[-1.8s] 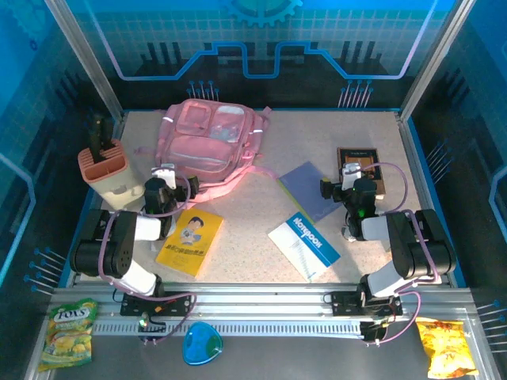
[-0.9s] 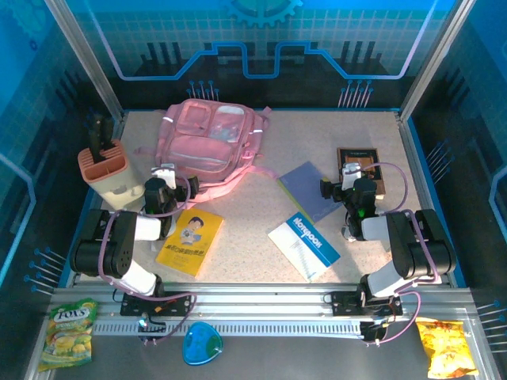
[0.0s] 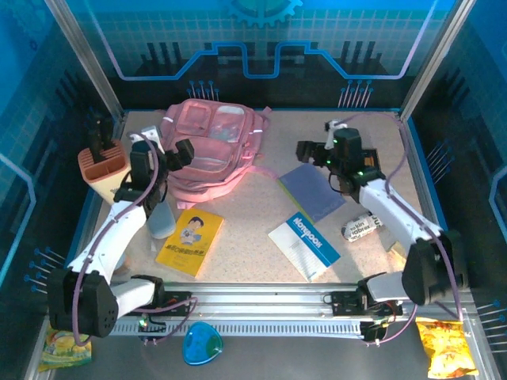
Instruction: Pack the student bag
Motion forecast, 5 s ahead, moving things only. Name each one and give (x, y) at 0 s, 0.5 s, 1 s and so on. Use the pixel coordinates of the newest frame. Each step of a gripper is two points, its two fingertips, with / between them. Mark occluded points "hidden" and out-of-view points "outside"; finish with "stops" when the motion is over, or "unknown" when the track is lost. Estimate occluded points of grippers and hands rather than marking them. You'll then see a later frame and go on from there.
pink backpack: (210, 148) (210, 148) (209, 148) (223, 149) (252, 152) (266, 153) (262, 152) (256, 149) (254, 147) stops
robot's left gripper: (158, 151)/(185, 143) (177, 177)/(201, 167) (183, 188)/(205, 177) (193, 200)/(213, 187) (211, 182)/(228, 170) (204, 179)/(225, 169) (229, 190)/(250, 187) (267, 197)/(283, 197) (271, 187)/(280, 187) (268, 183)/(276, 183) (268, 180)/(273, 181)
robot's right gripper: (302, 145)/(329, 147) (254, 152)/(269, 158) (249, 143)/(259, 148) (260, 147)/(261, 148) (294, 157)/(296, 157) (293, 175)/(302, 184) (298, 184)/(300, 186) (288, 171)/(289, 171) (285, 166)/(285, 166) stops

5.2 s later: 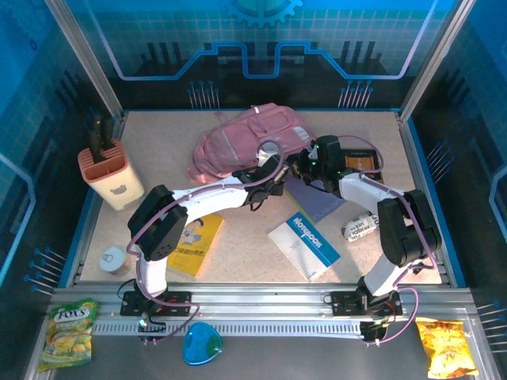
pink backpack: (253, 146) (253, 146) (252, 148) (256, 149) (258, 150) (260, 150) (261, 149) stops
robot's left gripper: (268, 180)/(272, 180) (261, 183)/(261, 183) (227, 194)/(227, 194) (239, 197)/(239, 197) (245, 200)/(245, 200) (244, 201)/(244, 201) (240, 201)/(240, 201) (228, 191)/(228, 191) (228, 197)/(228, 197) (230, 205)/(233, 205) (233, 190)/(242, 189)
robot's right gripper: (283, 163)/(283, 164) (285, 165)/(285, 165) (287, 169)/(288, 170) (292, 165)/(301, 174) (272, 183)/(282, 197) (259, 183)/(266, 193) (264, 190)/(265, 191) (275, 172)/(276, 173) (283, 176)/(284, 177) (283, 171)/(284, 172) (284, 172)/(285, 173)

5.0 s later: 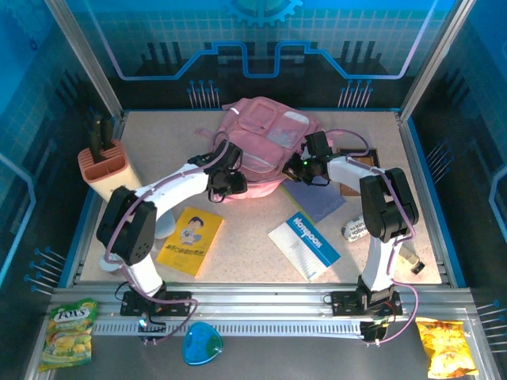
pink backpack: (262, 146) (262, 146) (262, 146) (262, 146) (262, 147) (262, 150) (260, 157) stops
robot's left gripper: (233, 190)/(242, 189) (235, 193)/(239, 192) (232, 193)/(238, 192) (233, 194)/(237, 193) (235, 195)/(239, 195) (236, 198)/(238, 198) (246, 209)/(247, 208) (255, 209)/(256, 209) (241, 204)/(242, 204) (232, 203)/(233, 202) (232, 205)/(237, 205)
robot's right gripper: (284, 172)/(285, 173) (284, 173)/(285, 174) (284, 173)/(285, 174) (284, 173)/(285, 174) (284, 173)/(285, 174) (285, 175)/(286, 176) (296, 164)/(306, 174) (273, 189)/(286, 202) (282, 194)/(286, 197) (295, 177)/(299, 179) (295, 172)/(305, 179)

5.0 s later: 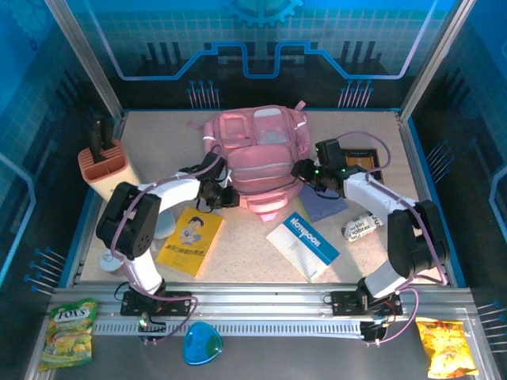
purple notebook with green spine: (317, 192) (317, 192) (317, 192) (319, 192) (319, 192) (321, 192) (321, 190) (325, 192) (330, 193) stops
robot's left gripper: (232, 205)/(237, 204) (226, 203)/(233, 203) (229, 198)/(235, 200) (234, 199)/(234, 199) (225, 198)/(225, 198) (220, 188)/(220, 188) (218, 181)/(218, 181) (230, 193)/(230, 193) (235, 204)/(235, 204) (226, 200)/(226, 200) (213, 183)/(216, 183)
robot's right gripper: (295, 172)/(305, 178) (283, 180)/(293, 187) (273, 186)/(282, 193) (273, 186)/(282, 194) (280, 186)/(288, 192) (286, 185)/(293, 190) (287, 184)/(295, 189) (294, 178)/(312, 192) (288, 199)/(307, 216) (289, 200)/(297, 206) (287, 193)/(292, 196)

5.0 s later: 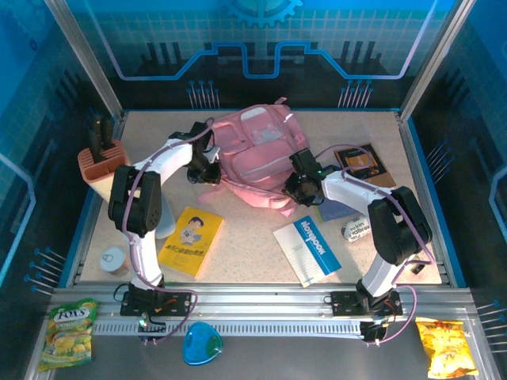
pink backpack: (257, 154) (244, 153) (239, 153) stops
blue and white notebook: (307, 250) (307, 250) (307, 250) (307, 250) (305, 245) (300, 232) stops
robot's left gripper: (213, 183)/(216, 183) (188, 170)/(205, 168) (181, 169)/(206, 163) (191, 163)/(216, 158) (219, 178)/(241, 173) (256, 217)/(274, 212) (271, 220)/(283, 216) (271, 226)/(284, 222) (272, 228)/(283, 225) (273, 228)/(285, 224) (284, 221)/(291, 218)
robot's right gripper: (287, 193)/(292, 196) (265, 193)/(271, 196) (256, 185)/(274, 190) (283, 224)/(301, 227) (285, 215)/(300, 221) (291, 200)/(303, 206) (307, 213)/(316, 217) stops

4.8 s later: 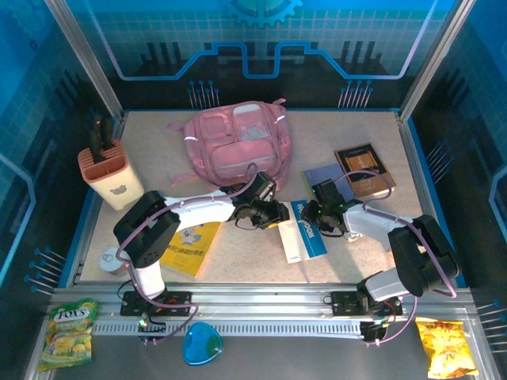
blue and white notebook: (300, 231) (298, 227) (290, 215) (254, 176) (242, 155) (244, 152) (257, 153) (280, 156) (306, 162) (313, 165) (315, 168)
robot's left gripper: (278, 223)/(287, 220) (286, 223)/(290, 221) (279, 204)/(279, 204) (234, 165)/(234, 165) (229, 150)/(229, 149) (229, 151)/(229, 151) (229, 160)/(230, 154) (222, 168)/(240, 157) (232, 164)/(252, 171) (239, 168)/(249, 180) (242, 171)/(246, 176)
robot's right gripper: (306, 216)/(315, 220) (306, 216)/(315, 220) (301, 204)/(316, 212) (296, 177)/(307, 193) (268, 169)/(273, 187) (263, 164)/(264, 176) (262, 168)/(262, 169) (297, 164)/(297, 164) (318, 173)/(318, 173) (317, 175)/(318, 176) (317, 179)/(317, 179)

